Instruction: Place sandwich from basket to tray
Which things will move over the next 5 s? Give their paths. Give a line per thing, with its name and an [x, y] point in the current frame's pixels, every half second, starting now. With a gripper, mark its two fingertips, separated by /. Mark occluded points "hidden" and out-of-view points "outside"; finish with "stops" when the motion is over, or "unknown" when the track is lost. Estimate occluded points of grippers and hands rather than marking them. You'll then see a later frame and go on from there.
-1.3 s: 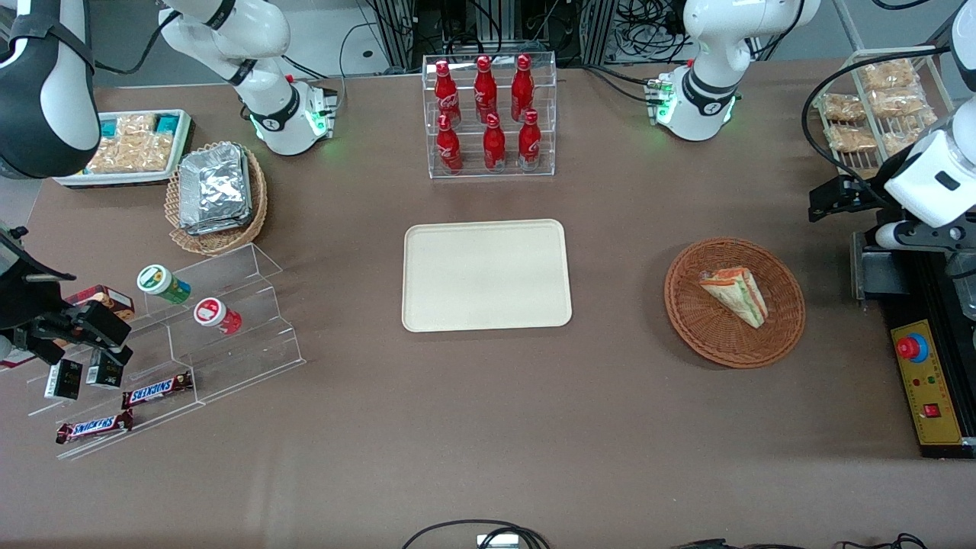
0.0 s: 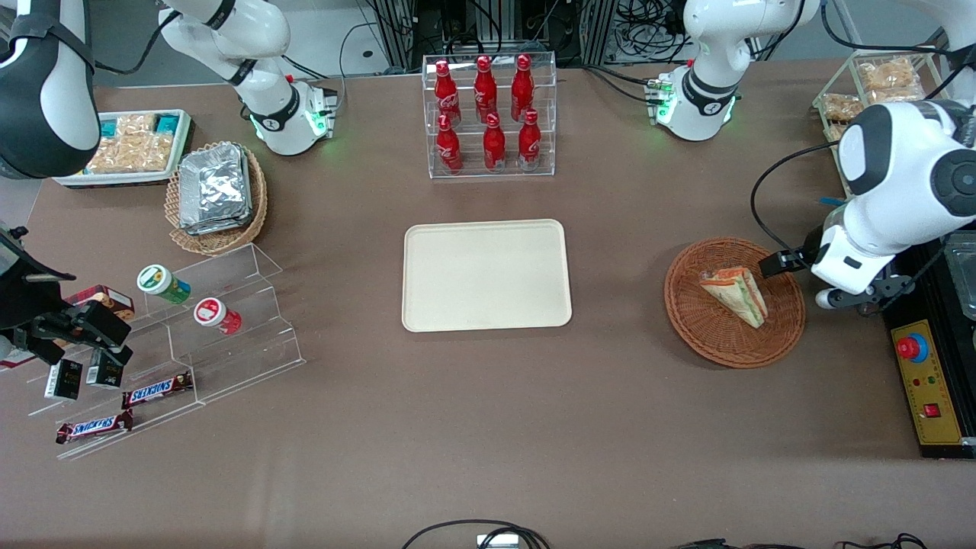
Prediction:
wrapped triangular sandwich: [737, 294] [737, 294] [737, 294] [737, 294] [737, 294] [747, 295] [744, 298] [715, 301] [638, 285] [571, 272] [540, 270]
gripper: [766, 273]/[813, 263] [757, 280]/[795, 259] [746, 293]/[776, 267] [733, 296]/[761, 271] [726, 297]/[752, 273] [736, 293]/[746, 284] [750, 290]/[758, 286] [713, 280]/[723, 279] [626, 255]/[636, 255] [571, 242]/[578, 244] [538, 247]/[544, 248]

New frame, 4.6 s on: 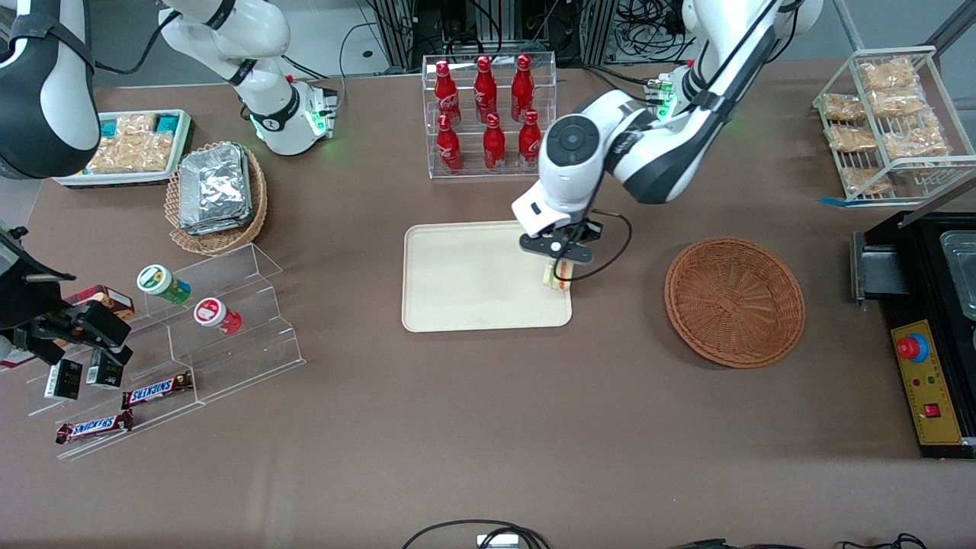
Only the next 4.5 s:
wrapped triangular sandwich: [560, 270] [538, 269] [527, 264] stops
gripper: [561, 242]/[568, 243] [535, 249]/[541, 250] [523, 250]/[529, 250] [520, 250]/[535, 251] [513, 264]/[552, 260] [548, 317]/[591, 303] [655, 355]/[700, 334] [741, 329]/[793, 312] [793, 283]/[851, 274] [813, 234]/[876, 232]

